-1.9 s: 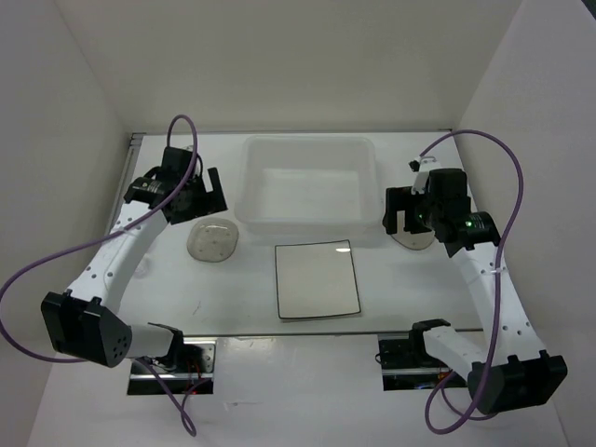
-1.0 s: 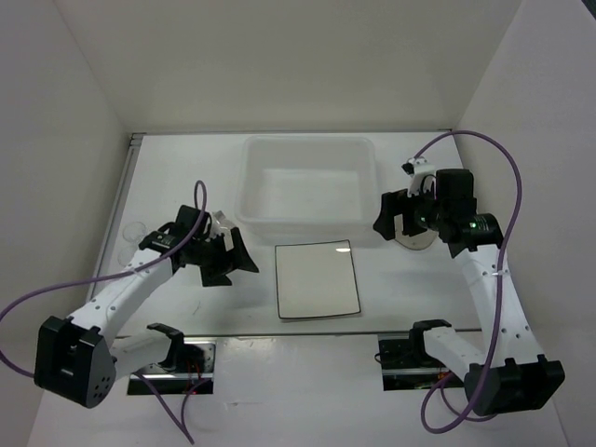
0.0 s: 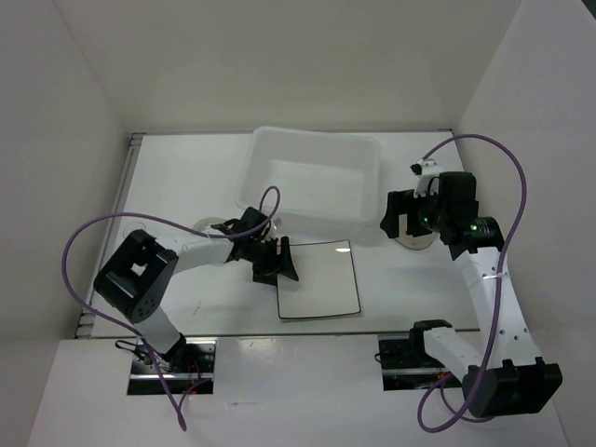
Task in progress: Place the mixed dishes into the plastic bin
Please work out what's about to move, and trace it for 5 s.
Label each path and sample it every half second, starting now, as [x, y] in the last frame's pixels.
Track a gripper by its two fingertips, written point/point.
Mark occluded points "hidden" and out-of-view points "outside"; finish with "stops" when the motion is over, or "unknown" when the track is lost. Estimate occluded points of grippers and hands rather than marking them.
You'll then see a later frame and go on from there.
translucent white plastic bin: [310, 183] [310, 183] [310, 183] [311, 180] [306, 170] [305, 164] stops
robot's left gripper: [279, 284]/[297, 279] [274, 237]/[297, 233] [259, 254]/[259, 254] [262, 232]/[262, 232] [266, 219]/[266, 219] [266, 213]/[266, 213] [256, 248]/[274, 243] [261, 282]/[283, 276] [276, 290]/[293, 285] [286, 294]/[289, 293] [283, 297]/[287, 296]
robot's right gripper: [382, 224]/[413, 219] [388, 200]/[394, 200] [370, 221]/[370, 221] [368, 226]/[368, 226] [362, 204]/[362, 204] [359, 192]/[360, 193] [349, 232]/[370, 239] [338, 254]/[360, 262] [330, 264]/[352, 271] [342, 266]/[351, 268] [339, 258]/[345, 260]

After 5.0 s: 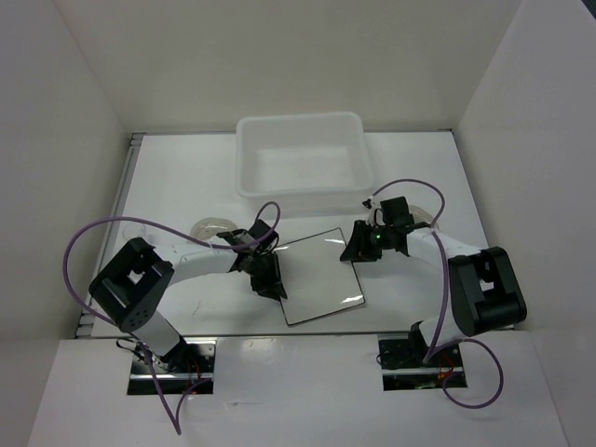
square white plate with black rim: [319, 277] [324, 274] [322, 272] [322, 233] [322, 184] [311, 150] [304, 142] [304, 156] [297, 164] [293, 169] [293, 170]
robot's left gripper: [283, 297]/[287, 296] [293, 293]/[296, 292] [290, 294]/[292, 294] [283, 273]/[287, 272] [260, 269]/[271, 265] [240, 258]/[262, 251] [230, 258]/[250, 246] [224, 261]/[243, 247] [217, 268]/[235, 253] [219, 269]/[237, 253] [219, 263]/[239, 248]
robot's right gripper: [339, 258]/[345, 260] [327, 257]/[338, 261] [332, 264]/[333, 264] [334, 242]/[335, 242] [335, 177]/[336, 178] [324, 121]/[325, 122] [312, 143]/[313, 144] [317, 152]/[318, 153] [305, 163]/[306, 164] [297, 148]/[311, 156] [326, 109]/[344, 115]

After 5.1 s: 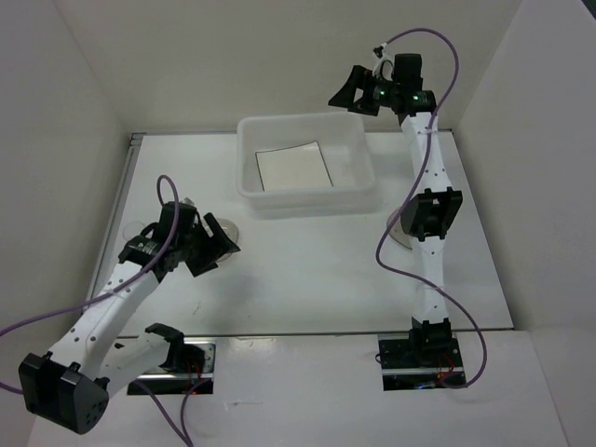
small smoky glass dish: [212, 240] [213, 241] [214, 242] [220, 240] [205, 223] [209, 179] [266, 131] [314, 148] [298, 158] [292, 162] [287, 165]
robot's left gripper: [217, 263]/[237, 248] [187, 260]/[204, 241] [191, 274]/[205, 259] [202, 251]/[202, 251] [183, 239]/[183, 239] [188, 189]/[188, 189] [250, 138]/[250, 138] [289, 154]/[289, 154] [274, 165]/[274, 165] [268, 176]/[283, 166] [257, 151]/[274, 138]
robot's right gripper: [329, 103]/[347, 109] [343, 85]/[365, 82] [349, 98]/[373, 94] [352, 98]/[377, 94] [353, 99]/[378, 94] [352, 98]/[377, 93] [361, 97]/[388, 91] [367, 101]/[395, 94] [381, 134]/[409, 128] [388, 164]/[417, 164] [395, 205]/[415, 223]

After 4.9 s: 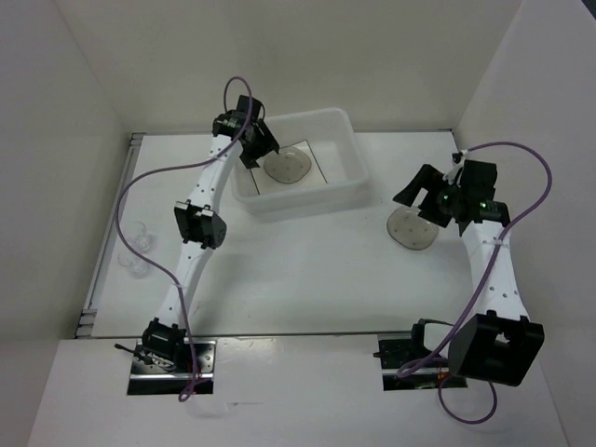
small smoky glass dish: [413, 227] [413, 227] [413, 227] [413, 227] [413, 227] [409, 226] [408, 215] [412, 186] [377, 157] [340, 136] [299, 147]
robot's left gripper: [259, 165]/[276, 153] [261, 125]/[283, 112] [273, 137]/[297, 128] [274, 143]/[299, 134] [271, 150]/[295, 142] [270, 154]/[295, 146] [260, 154]/[286, 145] [197, 202]/[218, 187] [203, 225]/[222, 210] [210, 227]/[228, 214] [210, 223]/[228, 210]
robot's right gripper: [397, 198]/[420, 212] [430, 223]/[439, 246] [433, 229]/[449, 248] [427, 234]/[446, 249] [423, 230]/[441, 242] [432, 231]/[436, 233] [435, 226]/[435, 226] [441, 193]/[441, 193] [398, 156]/[398, 156] [362, 134]/[362, 134] [322, 141]/[322, 141]

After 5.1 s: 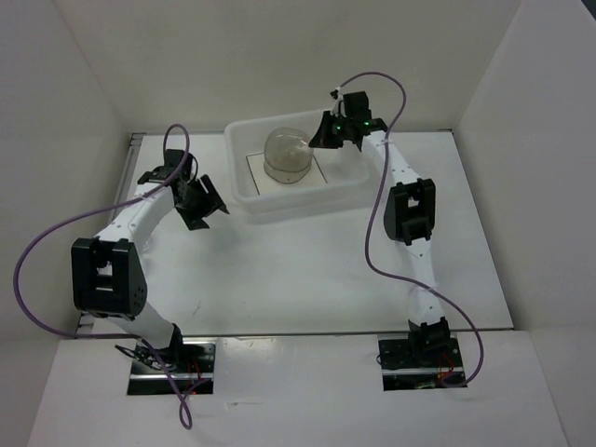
small smoky glass dish: [288, 151] [284, 164] [286, 162] [286, 162] [286, 162] [285, 162] [284, 163] [284, 163] [287, 163] stops
robot's left gripper: [209, 226]/[227, 212] [207, 224]/[226, 212] [201, 225]/[220, 211] [177, 212]/[194, 197] [177, 216]/[194, 202] [177, 217]/[195, 203] [178, 218]/[195, 203] [179, 219]/[196, 205] [180, 220]/[197, 205] [164, 203]/[183, 189] [129, 229]/[146, 210]
robot's right gripper: [310, 145]/[310, 145] [303, 161]/[303, 161] [299, 144]/[317, 149] [309, 146]/[312, 147] [295, 132]/[310, 129] [296, 154]/[305, 150] [301, 152]/[302, 152] [302, 152]/[302, 152] [304, 162]/[304, 162] [290, 143]/[309, 138] [292, 122]/[314, 114]

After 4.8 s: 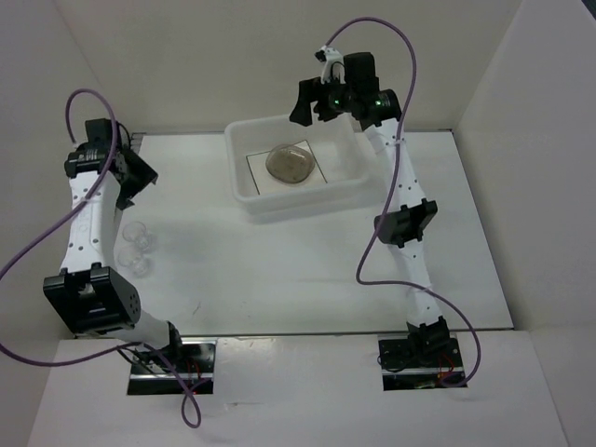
clear plastic cup: [134, 261] [134, 261] [134, 261] [134, 261] [134, 261] [134, 261] [134, 261] [134, 261] [138, 255] [179, 158] [264, 127]
robot's left gripper: [133, 202]/[152, 184] [128, 242]/[144, 221] [129, 273]/[143, 251] [138, 283]/[146, 259] [134, 284]/[137, 261] [135, 288]/[137, 266] [128, 282]/[127, 261] [131, 276]/[130, 257] [135, 269]/[135, 269] [148, 150]/[148, 150] [264, 131]/[264, 131]
robot's right gripper: [290, 119]/[312, 112] [294, 126]/[317, 118] [292, 122]/[317, 110] [292, 131]/[317, 118] [295, 130]/[320, 117] [297, 133]/[323, 120] [300, 132]/[326, 119] [301, 132]/[327, 119] [305, 133]/[332, 121] [313, 128]/[342, 115] [361, 86]/[400, 77]

